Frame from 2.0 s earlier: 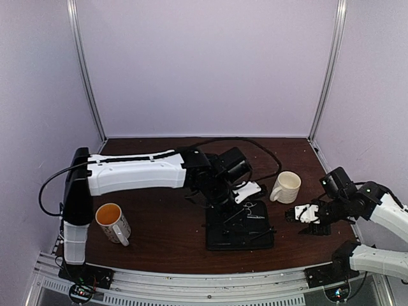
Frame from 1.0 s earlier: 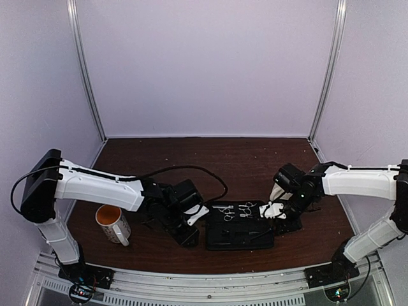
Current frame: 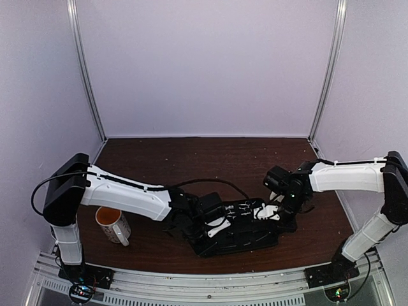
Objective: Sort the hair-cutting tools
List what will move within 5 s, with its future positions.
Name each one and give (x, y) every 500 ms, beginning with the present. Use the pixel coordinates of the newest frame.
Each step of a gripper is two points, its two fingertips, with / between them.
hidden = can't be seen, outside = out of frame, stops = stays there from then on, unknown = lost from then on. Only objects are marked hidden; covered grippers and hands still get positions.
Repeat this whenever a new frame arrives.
black hair clip: (259, 238) (258, 240) (255, 241) (250, 242) (243, 243) (239, 244) stops
robot's left gripper: (208, 250)/(213, 255) (210, 252)/(214, 258) (210, 252)/(214, 258) (210, 251)/(214, 257) (209, 251)/(213, 257) (208, 250)/(211, 257) (208, 250)/(212, 257) (200, 240)/(205, 248) (187, 199)/(201, 217) (195, 159)/(210, 169) (208, 181)/(221, 186)
robot's right gripper: (274, 235)/(274, 234) (274, 239)/(274, 238) (272, 242)/(272, 240) (265, 246)/(265, 244) (260, 247)/(260, 245) (257, 250)/(257, 247) (260, 250)/(259, 245) (272, 246)/(272, 238) (281, 213)/(282, 201) (280, 196)/(287, 174) (278, 240)/(276, 219)

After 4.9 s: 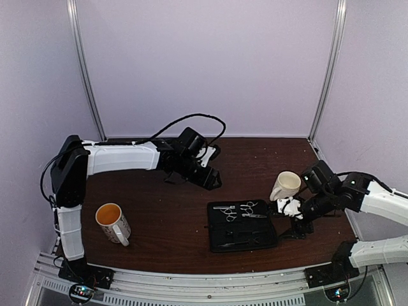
black zippered tool case: (242, 226) (242, 226) (241, 225) (239, 225) (236, 224) (236, 224) (236, 223) (235, 217) (236, 222) (237, 225) (237, 226)
black hair clip: (239, 243) (239, 243) (239, 243) (238, 244) (235, 242) (235, 242) (234, 241) (233, 237) hidden hidden hidden
robot's left gripper: (208, 180)/(221, 185) (206, 184)/(225, 189) (204, 189)/(223, 194) (203, 192)/(217, 195) (200, 193)/(209, 197) (205, 197)/(209, 200) (208, 201)/(209, 201) (212, 191)/(213, 191) (220, 222)/(220, 222) (218, 224)/(224, 229) (196, 218)/(206, 221)
robot's right gripper: (278, 238)/(276, 217) (272, 248)/(268, 235) (269, 247)/(268, 243) (264, 244)/(264, 244) (264, 244)/(264, 244) (264, 244)/(264, 243) (264, 243)/(264, 243) (260, 237)/(260, 237) (263, 231)/(261, 225) (275, 228)/(273, 219) (248, 218)/(247, 212)

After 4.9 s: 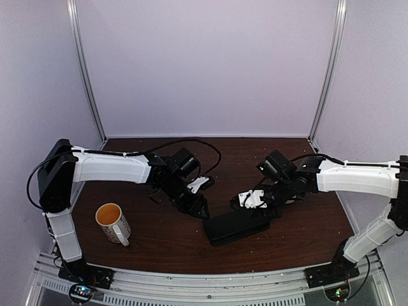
black zippered tool case: (237, 226) (237, 226) (237, 226) (237, 226) (238, 224) (238, 223) (238, 222) (237, 218) (237, 217) (238, 219) (239, 221)
robot's left gripper: (200, 215)/(209, 218) (191, 220)/(200, 224) (194, 218)/(199, 224) (200, 222)/(202, 226) (202, 222)/(202, 223) (205, 217)/(205, 218) (205, 217)/(205, 218) (197, 218)/(198, 219) (197, 222)/(197, 222) (208, 230)/(208, 230) (207, 230)/(207, 230)
robot's right gripper: (251, 217)/(250, 210) (247, 230)/(245, 224) (247, 230)/(245, 224) (246, 231)/(245, 224) (246, 230)/(243, 220) (232, 239)/(227, 224) (224, 235)/(222, 222) (222, 225)/(222, 215) (221, 225)/(221, 215) (232, 232)/(230, 217) (233, 237)/(228, 220)

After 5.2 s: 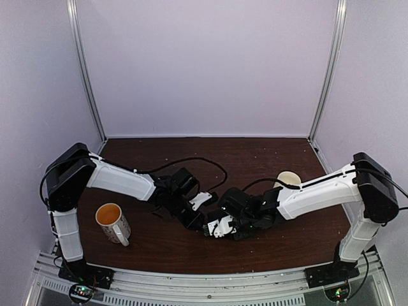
black zippered tool case: (240, 222) (235, 218) (234, 218) (237, 217) (233, 216) (228, 216) (223, 216) (223, 217) (223, 217) (225, 210) (229, 206)
robot's left gripper: (205, 228)/(205, 229) (201, 226)/(201, 226) (202, 229)/(202, 229) (202, 229)/(203, 230) (190, 219)/(191, 219) (189, 211)/(190, 211) (188, 209)/(188, 209) (189, 209)/(189, 209) (192, 206)/(192, 206) (187, 212)/(187, 212) (198, 212)/(198, 212)
robot's right gripper: (229, 232)/(226, 220) (220, 224)/(218, 215) (221, 225)/(219, 214) (239, 230)/(237, 213) (254, 222)/(253, 207) (249, 239)/(244, 224) (251, 239)/(245, 222) (228, 231)/(223, 213) (212, 226)/(210, 211) (209, 214)/(210, 205) (210, 210)/(211, 203)

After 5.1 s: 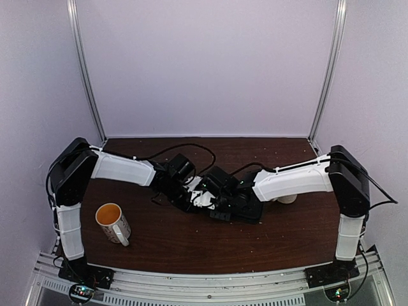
black zippered tool case: (230, 205) (229, 202) (227, 199) (222, 197) (216, 198) (221, 203) (224, 208) (221, 211) (221, 211) (218, 206) (215, 202)
robot's left gripper: (199, 212)/(199, 212) (196, 191)/(196, 192) (193, 190)/(193, 190) (194, 188)/(194, 188) (182, 196)/(182, 196) (197, 205)/(197, 205) (199, 211)/(200, 212) (201, 211)/(201, 211) (201, 211)/(201, 211) (194, 215)/(194, 215) (197, 222)/(197, 222)
robot's right gripper: (212, 213)/(214, 203) (255, 220)/(251, 205) (248, 219)/(243, 205) (233, 218)/(231, 210) (224, 216)/(223, 210) (220, 219)/(220, 212) (222, 241)/(218, 228) (218, 245)/(215, 228) (211, 241)/(210, 225) (211, 221)/(212, 215) (210, 220)/(211, 214)

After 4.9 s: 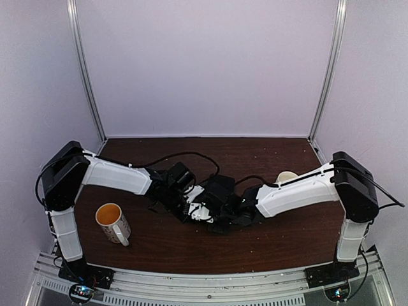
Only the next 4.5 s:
black zippered tool case: (215, 202) (215, 202) (217, 200) (217, 199) (216, 198) (216, 199) (223, 203) (225, 203) stops
robot's left gripper: (197, 221)/(197, 221) (195, 223)/(196, 223) (184, 204)/(185, 204) (187, 204)/(187, 204) (183, 205)/(183, 205) (183, 213)/(183, 213) (191, 214)/(192, 214) (190, 206)/(190, 206) (190, 201)/(190, 201) (190, 201)/(190, 202)
robot's right gripper: (210, 220)/(211, 214) (221, 230)/(220, 217) (233, 220)/(228, 207) (217, 219)/(210, 206) (211, 215)/(208, 209) (208, 215)/(206, 209) (215, 227)/(215, 213) (233, 202)/(232, 188) (225, 201)/(224, 184) (236, 207)/(237, 182)

